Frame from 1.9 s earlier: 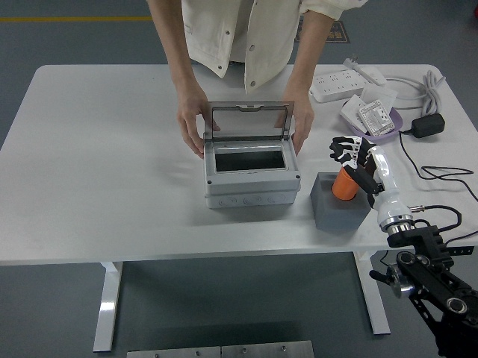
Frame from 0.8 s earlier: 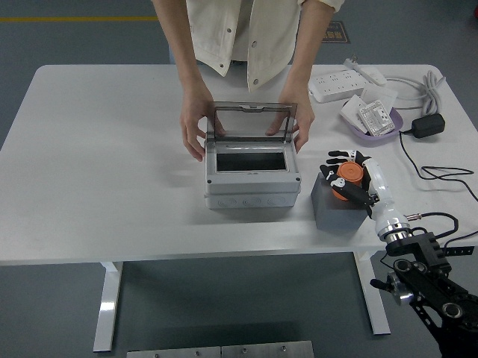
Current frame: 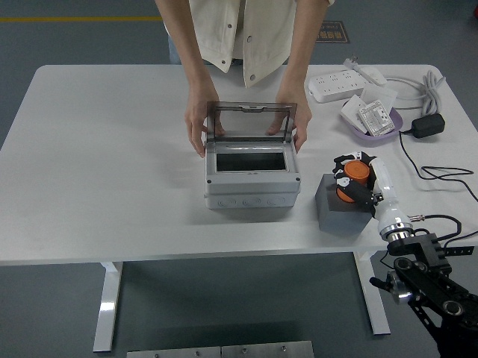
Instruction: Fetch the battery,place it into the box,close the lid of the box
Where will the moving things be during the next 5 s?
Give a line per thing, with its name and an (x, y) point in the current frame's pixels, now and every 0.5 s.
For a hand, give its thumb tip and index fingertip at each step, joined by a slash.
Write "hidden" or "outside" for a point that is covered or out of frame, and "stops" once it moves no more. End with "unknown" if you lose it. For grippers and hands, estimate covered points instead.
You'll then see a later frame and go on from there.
orange cylindrical battery: (353, 181) (349, 180) (348, 174) (341, 150) (318, 137) (284, 134) (262, 133) (251, 136) (250, 140) (259, 150) (258, 162)
black and white robot hand: (336, 175)/(335, 160) (332, 169)/(330, 157) (331, 163)/(328, 150) (319, 145)/(315, 131) (294, 138)/(287, 128) (262, 142)/(255, 131) (240, 142)/(232, 131) (229, 147)/(221, 136) (220, 149)/(220, 138) (209, 148)/(219, 135) (204, 137)/(219, 122)

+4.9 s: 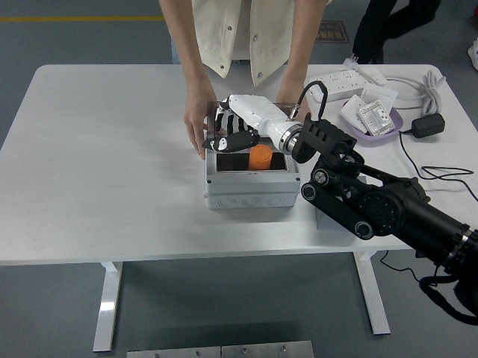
orange cylindrical battery: (259, 162) (254, 163) (252, 164) (252, 164) (253, 163) (242, 161) hidden hidden hidden hidden hidden
transparent hinged lid: (251, 122) (251, 122) (251, 124) (251, 124) (251, 124) (251, 124) (250, 124) (250, 130) (250, 137) (250, 153) (250, 157)
black and white robot hand: (203, 145)/(217, 130) (209, 107)/(225, 92) (217, 86)/(242, 74) (219, 73)/(246, 65) (217, 85)/(239, 78) (217, 98)/(236, 92) (216, 104)/(235, 98) (213, 119)/(234, 111) (209, 136)/(231, 125) (210, 148)/(233, 137) (226, 133)/(247, 126)
human hand on the right: (267, 133)/(296, 152) (269, 122)/(290, 149) (276, 152)/(298, 172) (280, 136)/(298, 162) (282, 141)/(271, 159) (263, 152)/(249, 164) (272, 139)/(282, 157) (275, 133)/(296, 155) stops

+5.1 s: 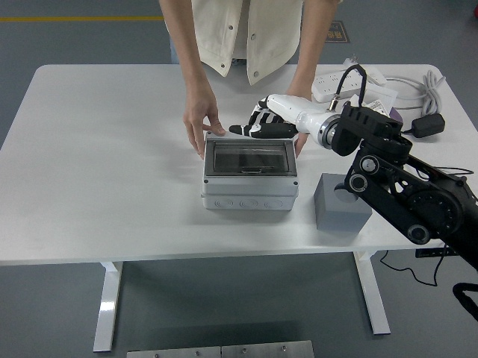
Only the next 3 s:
transparent hinged lid: (250, 157) (250, 157) (250, 157) (250, 157) (244, 102) (239, 39) (241, 14)
light grey box top cover: (250, 166) (250, 166) (251, 165) (251, 165) (245, 113) (237, 54) (224, 31)
black and white robot hand: (229, 129)/(250, 123) (305, 72)/(301, 69) (369, 69)/(351, 74) (392, 76)/(370, 83) (392, 81)/(370, 88) (395, 80)/(373, 87) (395, 79)/(374, 85)
human hand on the left: (224, 133)/(204, 157) (223, 133)/(204, 157) (223, 134)/(204, 158) (227, 134)/(203, 165) (209, 85)/(191, 126) (191, 37)/(186, 59) outside
human hand on the right: (273, 133)/(296, 156) (273, 133)/(296, 156) (274, 133)/(296, 155) (266, 134)/(298, 161) (261, 90)/(298, 120) (244, 40)/(263, 61) outside

